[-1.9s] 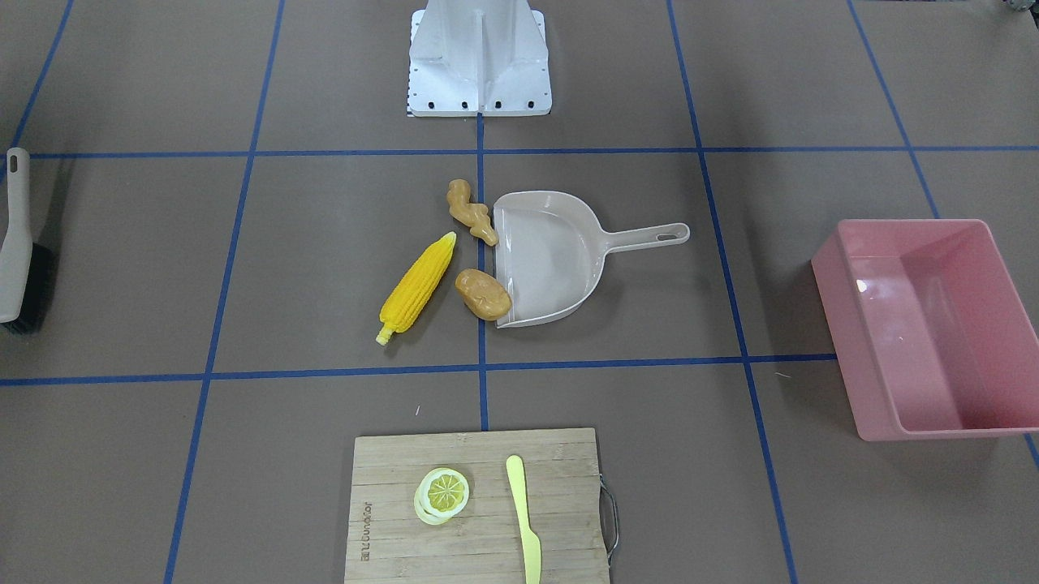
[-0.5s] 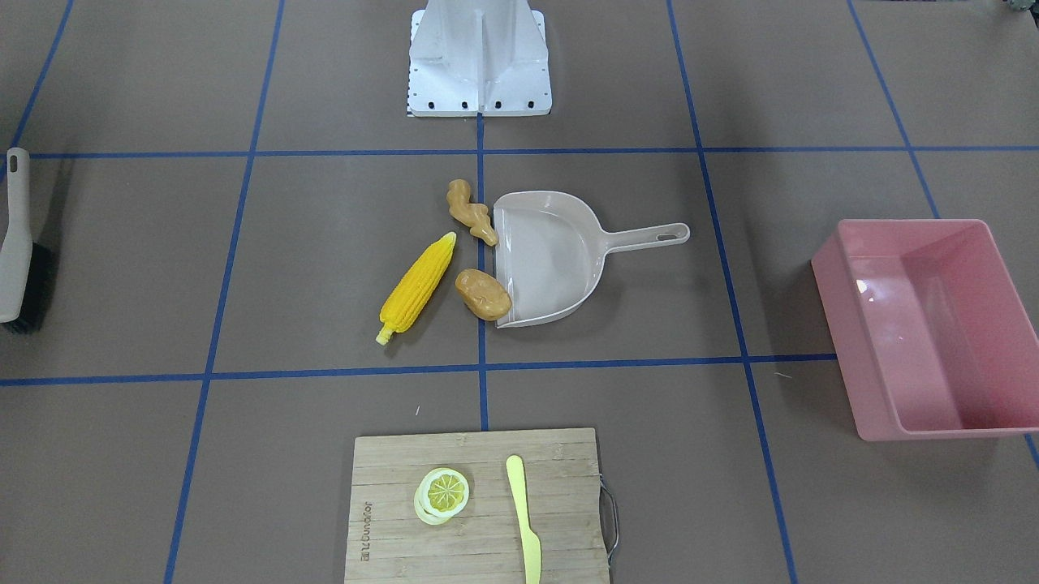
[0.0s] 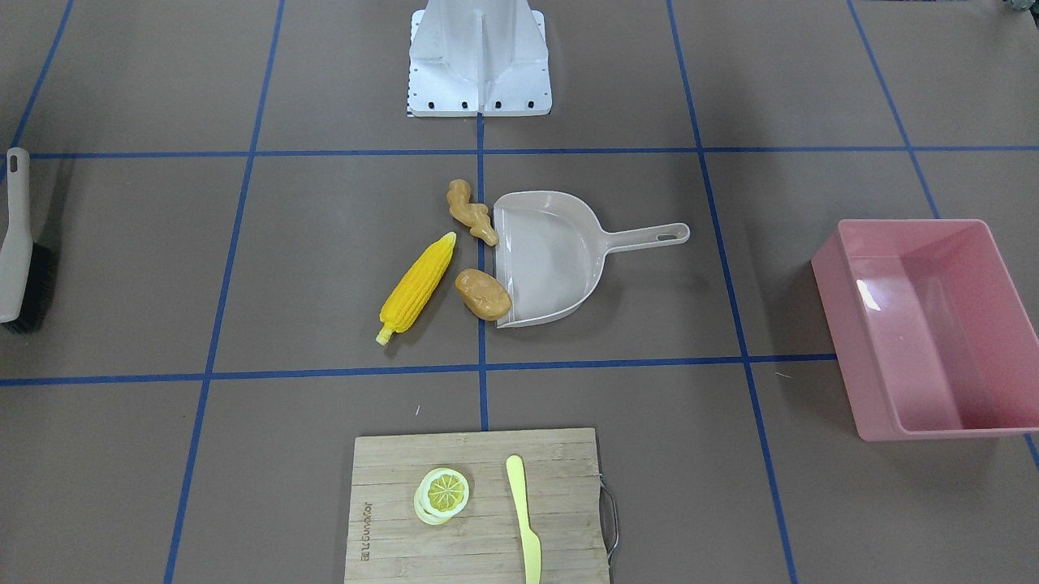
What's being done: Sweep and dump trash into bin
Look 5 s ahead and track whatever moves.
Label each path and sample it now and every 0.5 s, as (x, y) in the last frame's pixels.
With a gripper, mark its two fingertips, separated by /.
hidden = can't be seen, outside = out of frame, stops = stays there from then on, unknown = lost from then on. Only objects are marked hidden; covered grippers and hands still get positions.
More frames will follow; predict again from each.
white hand brush with black bristles: (19, 260) (19, 260) (19, 260) (19, 260) (19, 260) (19, 260) (19, 260) (19, 260) (19, 261) (22, 283) (26, 312)
robot's left gripper: outside outside (1006, 200)/(941, 172) (818, 216)/(776, 170) (736, 221)/(715, 171) (733, 234)/(715, 184) (717, 257)/(700, 207) (706, 259)/(690, 210) (690, 257)/(676, 210) (665, 253)/(655, 206) (653, 255)/(643, 208)
robot's right gripper: outside outside outside (3, 186)/outside (25, 187)/outside (34, 194)/outside (50, 190)/outside (46, 194)/(1, 202) (35, 198)/(18, 201) (27, 198)/(9, 202) (37, 231)/(18, 235)

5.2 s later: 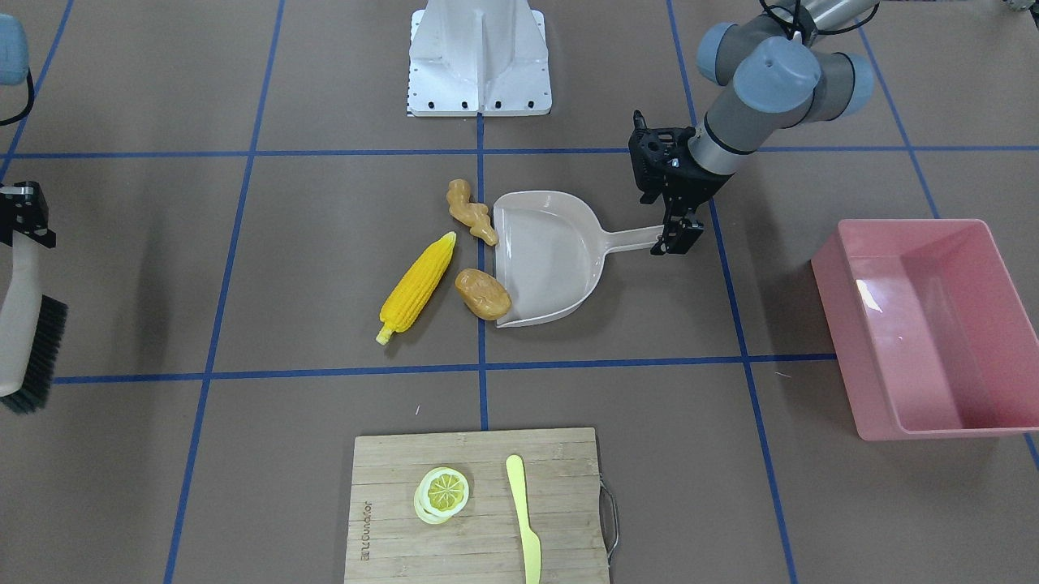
white hand brush with black bristles: (28, 323) (108, 308) (189, 294) (262, 283) (323, 273) (378, 261) (416, 262) (453, 263) (472, 257) (488, 250) (495, 242)
yellow corn cob: (417, 286) (417, 286) (417, 286) (417, 286) (419, 284) (426, 280) (453, 277) (481, 274) (503, 271) (524, 267) (541, 264)
brown potato: (482, 294) (482, 294) (482, 294) (482, 294) (482, 294) (484, 293) (505, 289) (527, 284) (543, 276) (558, 267) (571, 260)
tan ginger root: (471, 213) (471, 213) (471, 213) (471, 213) (471, 213) (471, 212) (475, 211) (478, 209) (491, 207) (505, 205) (516, 203)
robot's right gripper: (62, 250)/(41, 255) (138, 260)/(117, 266) (208, 225)/(187, 231) (273, 202)/(255, 205) (321, 212)/(304, 215) (371, 196)/(355, 198) (410, 189)/(394, 192) (450, 213)/(436, 216) (481, 208)/(466, 212) (504, 197)/(489, 200) (516, 173)/(501, 176)

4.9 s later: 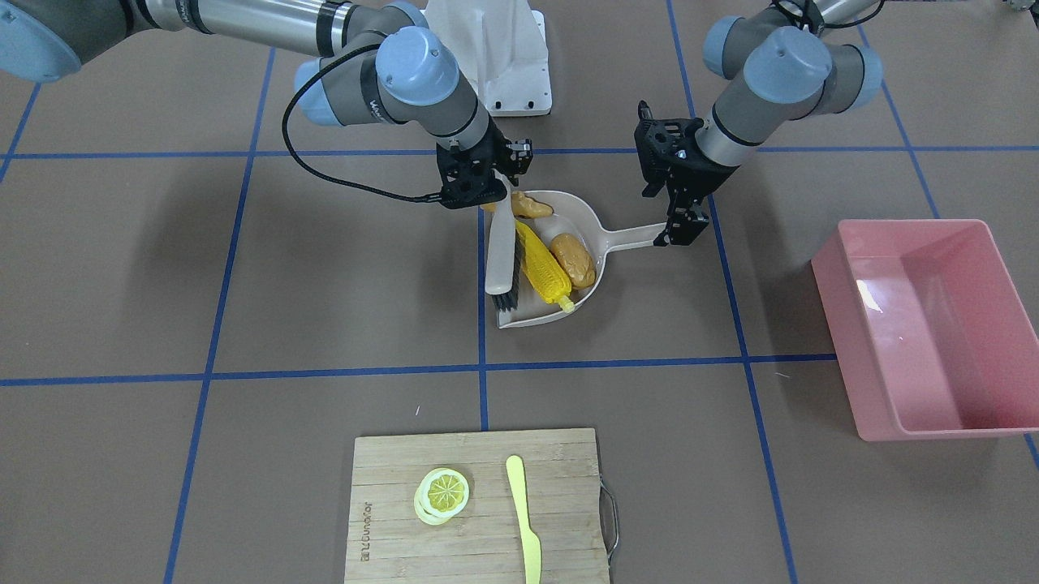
white hand brush with black bristles: (502, 245) (459, 229) (418, 218) (421, 205) (434, 192) (448, 180) (464, 183) (479, 189) (475, 194) (437, 202) (377, 213)
tan ginger root: (516, 203) (512, 203) (511, 203) (511, 203) (511, 203) (512, 203) (518, 203) (532, 213) stops
robot's left gripper: (655, 246)/(644, 202) (655, 246)/(644, 203) (656, 247)/(645, 204) (655, 254)/(643, 212) (650, 257)/(639, 220) (644, 250)/(638, 230) stops
robot's right gripper: (517, 178)/(502, 181) (488, 152)/(472, 154) (441, 147)/(425, 147) (449, 108)/(433, 107) (452, 102)/(437, 102) (469, 102)/(453, 102) (488, 112)/(473, 112) (498, 115)/(483, 117) (487, 119)/(472, 119) (448, 118)/(432, 118) (389, 125)/(372, 124)

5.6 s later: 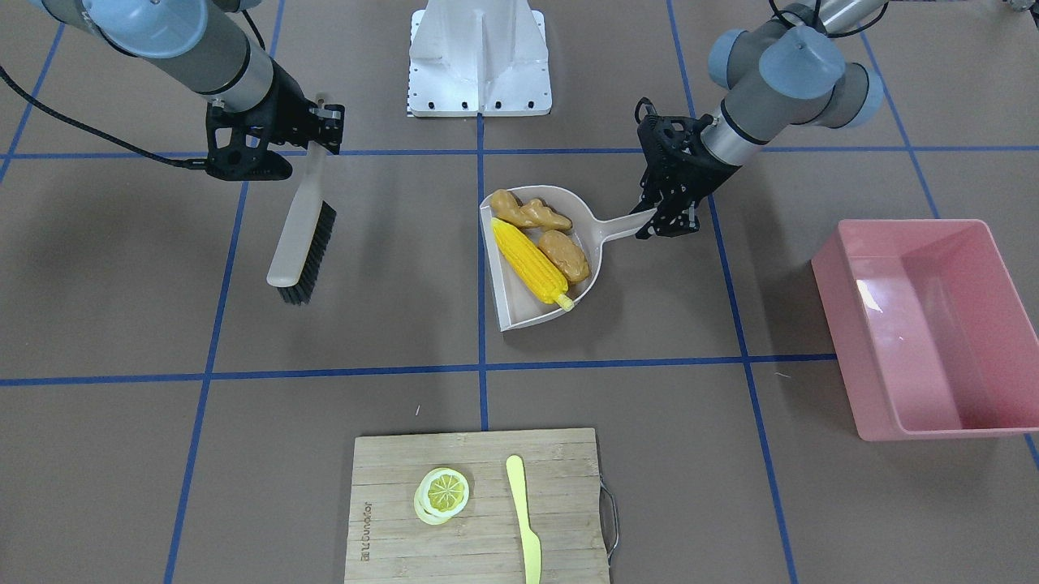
white hand brush with black bristles: (305, 225) (225, 242) (158, 237) (93, 230) (50, 255) (41, 265) (43, 271) stops
white dustpan: (552, 251) (586, 269) (671, 276) (760, 282) (823, 276) (916, 266) (971, 258) (1006, 254) (1033, 252) (1022, 253) (995, 252)
yellow corn cob: (529, 263) (569, 284) (658, 293) (752, 302) (821, 299) (918, 287) (973, 276) (1002, 280) (1019, 290) (968, 309) (924, 326)
brown potato: (562, 256) (602, 270) (686, 272) (775, 273) (839, 267) (932, 253) (986, 240) (1014, 243) (1030, 256) (962, 330) (905, 394)
tan ginger root: (529, 211) (554, 227) (628, 236) (707, 245) (767, 245) (854, 238) (904, 232) (948, 230) (986, 232) (916, 254) (857, 273)
robot's left gripper: (632, 232)/(631, 230) (664, 236)/(663, 235) (766, 232)/(765, 231) (836, 214)/(834, 213) (886, 198)/(884, 197) (967, 177)/(965, 176) outside outside outside outside outside
robot's right gripper: (323, 153)/(305, 154) (262, 164)/(243, 165) (174, 160)/(155, 162) (114, 156)/(97, 158) (68, 184)/(52, 186) (57, 195)/(41, 198) (64, 208)/(48, 211) (71, 212)/(53, 215) (82, 213)/(38, 222) (46, 230)/outside outside

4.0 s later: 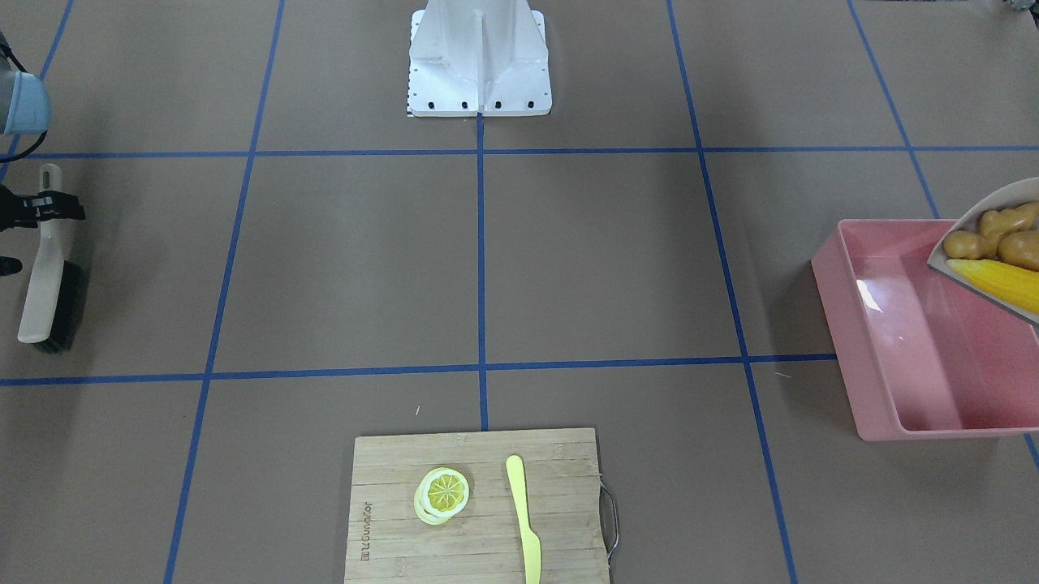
white dustpan: (1034, 251) (1023, 253) (1003, 253) (832, 232) (675, 213) (583, 202) (558, 209) (548, 220) (543, 229) (546, 235) (547, 238)
yellow corn cob: (1023, 289) (971, 308) (924, 326) stops
brown potato: (1034, 251) (966, 325) (905, 393) stops
tan ginger root: (990, 230) (921, 252) (857, 273) stops
robot's left gripper: outside outside outside (940, 194)/(939, 192) (716, 198)/(716, 196) (653, 193)/(653, 191) (631, 211)/(631, 210) (624, 222)/(624, 221) (621, 228)/(622, 217) (629, 242)/(630, 188) (824, 264)/(780, 216)
robot's right gripper: (82, 213)/(40, 221) (51, 228)/outside outside outside outside outside outside outside outside outside outside

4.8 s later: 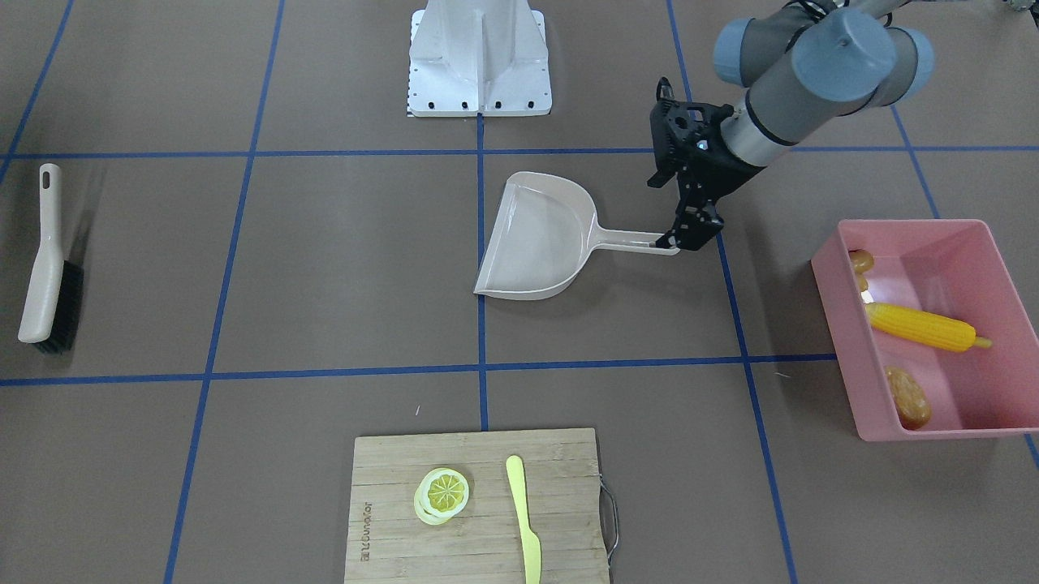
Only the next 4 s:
robot's left gripper: (709, 258)/(688, 202) (1007, 247)/(940, 217) outside outside outside outside outside stops

